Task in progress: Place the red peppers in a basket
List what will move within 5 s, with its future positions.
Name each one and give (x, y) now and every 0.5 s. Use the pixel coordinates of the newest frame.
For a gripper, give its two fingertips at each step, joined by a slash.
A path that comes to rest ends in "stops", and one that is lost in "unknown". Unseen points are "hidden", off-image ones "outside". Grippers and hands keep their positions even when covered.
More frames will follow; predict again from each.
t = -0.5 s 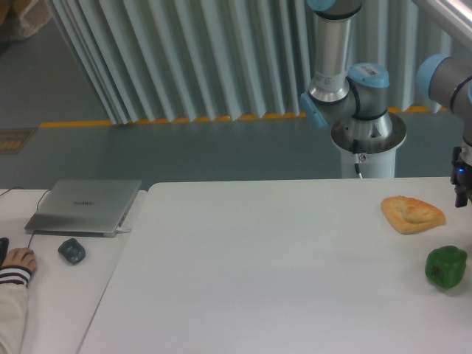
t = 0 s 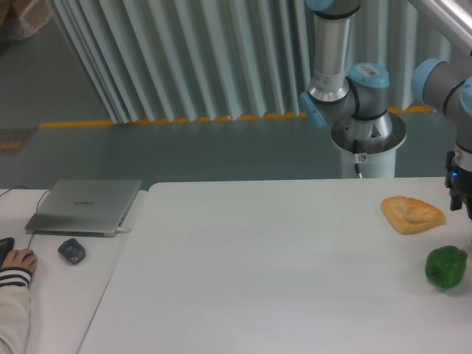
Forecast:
gripper: outside/(457, 211) (469, 248)/(437, 220) (471, 249)/(436, 225) outside/(446, 226) outside/(469, 230) outside outside outside outside outside outside

